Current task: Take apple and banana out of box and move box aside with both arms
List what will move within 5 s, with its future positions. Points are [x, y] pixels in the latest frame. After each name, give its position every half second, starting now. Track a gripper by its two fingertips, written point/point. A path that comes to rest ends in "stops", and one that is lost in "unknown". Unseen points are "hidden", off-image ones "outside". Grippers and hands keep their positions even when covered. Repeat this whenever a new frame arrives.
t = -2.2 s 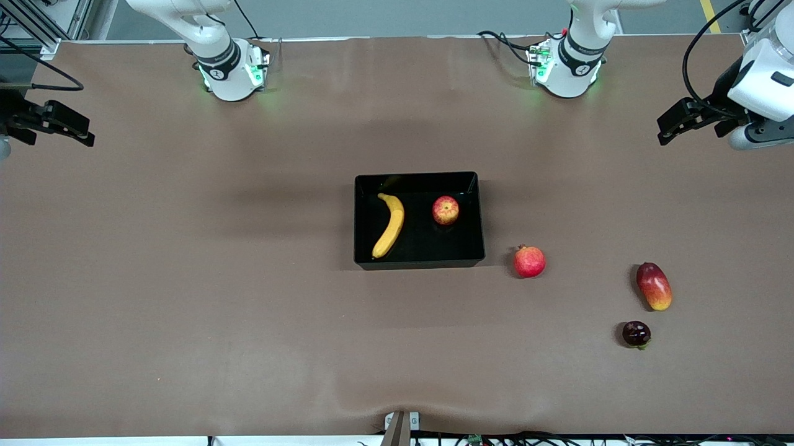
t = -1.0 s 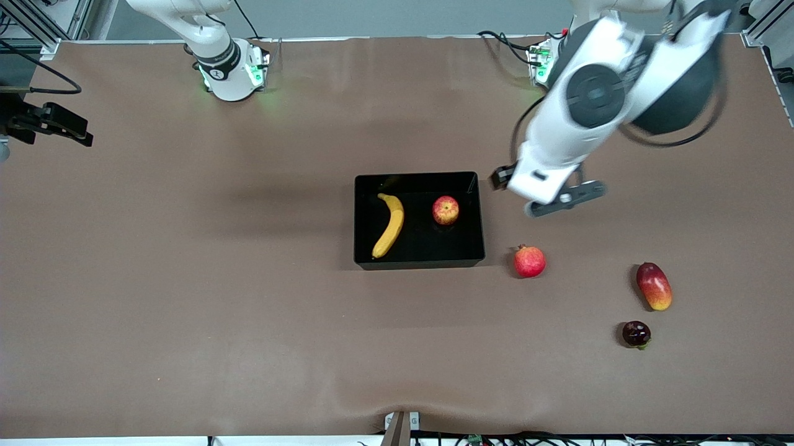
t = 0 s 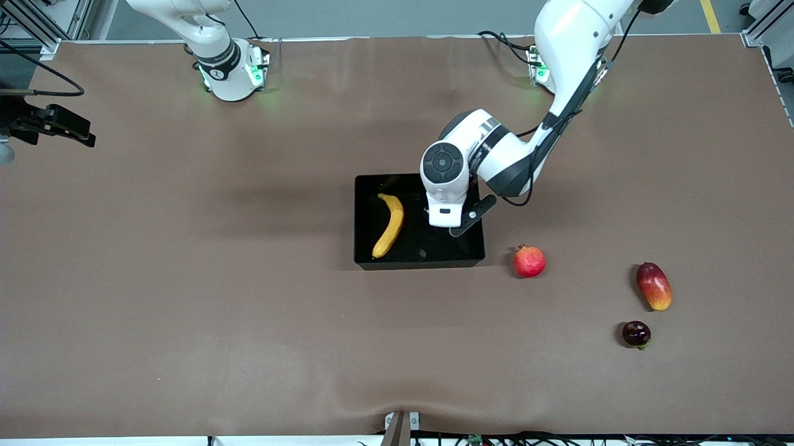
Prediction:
red-yellow apple: hidden hidden hidden hidden [452, 206] [530, 232] [595, 254] [608, 257] stops
robot's left gripper: [437, 213]/[463, 191] [437, 217]/[461, 195] [434, 219]/[457, 197] [435, 217]/[454, 201] [438, 217]/[459, 200] [522, 239]/[551, 224] [587, 261]/[614, 249] [599, 260]/[625, 251] [596, 260]/[628, 250] [561, 256]/[599, 250] [442, 214]/[479, 221]
robot's right gripper: [40, 140]/[92, 142] [40, 140]/[93, 142] [40, 140]/[93, 142] [42, 142]/[94, 145] [43, 143]/[95, 145] [43, 143]/[95, 146] [43, 143]/[94, 146] [31, 141]/[82, 145] [61, 146]/[112, 149] [75, 141]/[126, 143] [77, 139]/[128, 141]

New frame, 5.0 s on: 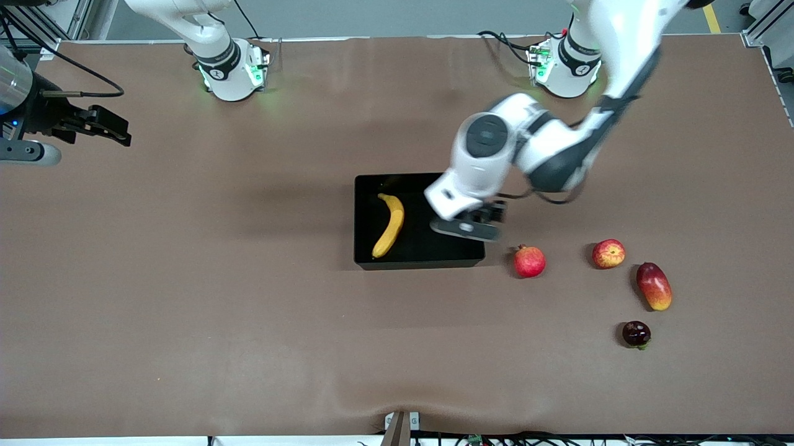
yellow banana: [391, 225] [391, 225] [391, 225] [391, 225] [391, 225] [388, 224] [385, 224] [386, 226] [426, 235] [524, 265] [566, 281]
robot's left gripper: [445, 215]/[483, 222] [389, 209]/[421, 221] [380, 215]/[409, 227] [381, 217]/[410, 226] [381, 216]/[410, 224] [383, 218]/[404, 224] [390, 224]/[392, 225] [393, 224]/[393, 224] [426, 227]/[426, 227] [528, 257]/[528, 257] [573, 275]/[573, 275]
robot's right gripper: [77, 139]/[128, 141] [79, 139]/[130, 141] [95, 138]/[142, 142] [116, 135]/[163, 141] [170, 137]/[216, 144] [216, 164]/[261, 163] [237, 182]/[279, 175] [260, 200]/[300, 191] [271, 216]/[308, 208] [294, 214]/[330, 207] [323, 216]/[357, 208]

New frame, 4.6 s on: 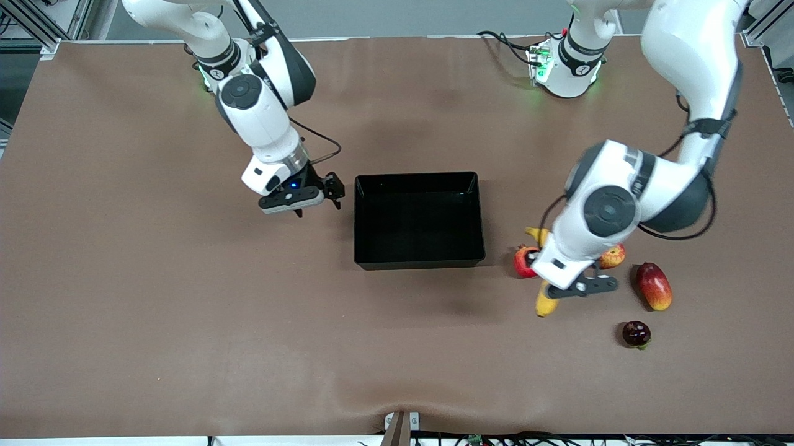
yellow banana: [546, 271] [573, 284] [575, 286] [570, 287] stops
black box: [419, 221] [419, 221] [419, 221] [419, 221] [404, 221] [386, 221] [363, 222] [285, 244] [224, 258] [197, 254] [186, 254]
robot's left gripper: [547, 261]/[547, 261] [577, 278]/[577, 278] [578, 281]/[578, 281] [564, 282]/[588, 282] [567, 281]/[604, 282] [614, 262]/[660, 260] [633, 209]/[685, 204] [629, 180]/[682, 175] [648, 155]/[701, 150] [653, 140]/[704, 135] [652, 140]/[703, 135]
robot's right gripper: [302, 215]/[337, 207] [328, 216]/[362, 208] [336, 218]/[368, 210] [351, 224]/[378, 215] [365, 226]/[369, 224] [351, 232]/[353, 231] [293, 234]/[295, 234] [211, 244]/[213, 244] [158, 243]/[160, 243] [138, 248]/[140, 248] [126, 249]/[128, 249]

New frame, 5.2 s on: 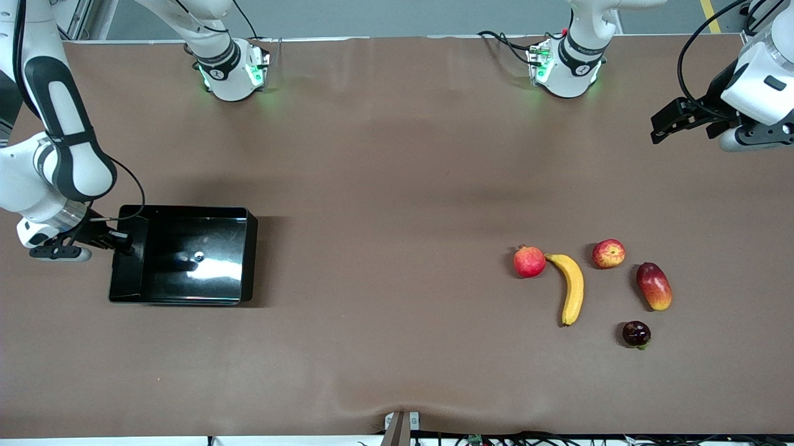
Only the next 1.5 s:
robot's left gripper: [654, 140]/[705, 135] [662, 138]/[713, 132] [670, 135]/[721, 128] [681, 132]/[733, 125]
robot's right gripper: [129, 252]/[131, 252] [118, 253]/[139, 252] [107, 246]/[139, 246] [87, 235]/[125, 235]

